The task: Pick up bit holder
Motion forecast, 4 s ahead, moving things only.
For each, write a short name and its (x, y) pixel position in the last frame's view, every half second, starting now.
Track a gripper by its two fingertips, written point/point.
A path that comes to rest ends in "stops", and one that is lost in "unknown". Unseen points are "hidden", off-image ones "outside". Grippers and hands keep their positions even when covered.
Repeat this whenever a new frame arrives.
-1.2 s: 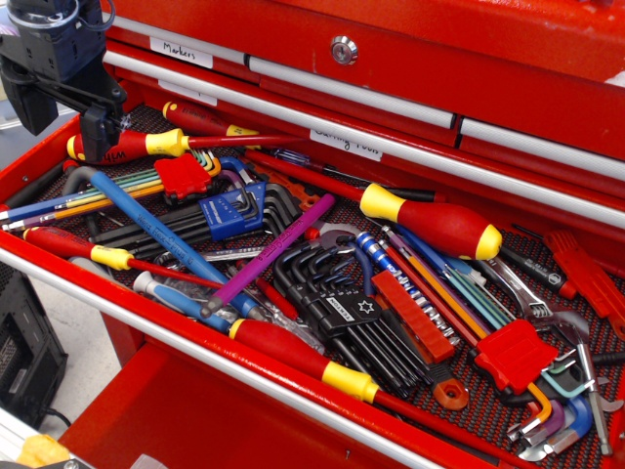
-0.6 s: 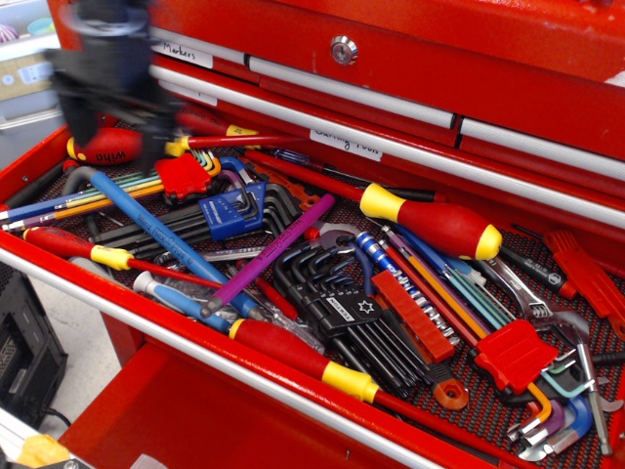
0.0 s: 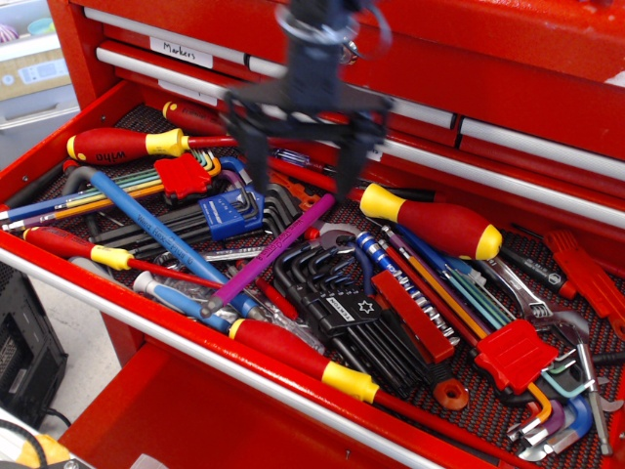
red bit holder: (415, 316) (415, 316) (415, 316) (415, 316) (418, 314) (422, 308) (429, 299) (414, 271) (385, 211)
red tool drawer with tools: (317, 285) (317, 285) (317, 285) (317, 285) (318, 284) (322, 280) (329, 271) (324, 276) (317, 285)
black robot gripper: (260, 191)/(343, 200) (393, 266)/(463, 248) (408, 306)/(475, 280) (396, 333)/(456, 306) (402, 337)/(449, 314) (409, 335)/(453, 312) (416, 325)/(455, 303) (397, 290)/(436, 275) (360, 223)/(403, 215)

